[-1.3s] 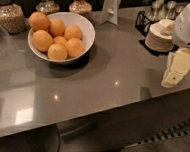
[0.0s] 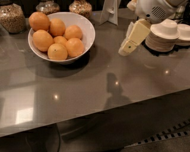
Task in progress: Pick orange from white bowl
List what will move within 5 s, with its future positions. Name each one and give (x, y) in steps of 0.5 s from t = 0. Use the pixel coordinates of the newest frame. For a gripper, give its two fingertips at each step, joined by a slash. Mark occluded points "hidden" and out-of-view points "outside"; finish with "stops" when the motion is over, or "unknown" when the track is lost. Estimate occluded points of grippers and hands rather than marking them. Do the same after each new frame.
robot gripper: (123, 54)/(123, 47) (106, 46)/(106, 39) (99, 41)/(99, 33) (86, 36)/(87, 29) (75, 31)/(76, 24) (66, 29)/(68, 22) (57, 26)/(60, 19) (49, 25)/(52, 18) (42, 26)/(45, 18) (35, 27)/(40, 17) (31, 26)/(36, 16)

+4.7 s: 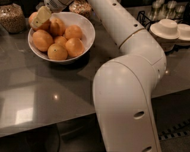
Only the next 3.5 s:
orange: (39, 22) (39, 22) (39, 22) (39, 22) (39, 22) (39, 22) (39, 20) (40, 18)
robot gripper: (33, 27)/(38, 17) (30, 26)/(36, 16) (30, 27)/(36, 15) (31, 28)/(36, 16) (33, 29)/(37, 16) (33, 29)/(37, 17) (34, 27)/(37, 15) (34, 25)/(38, 13)

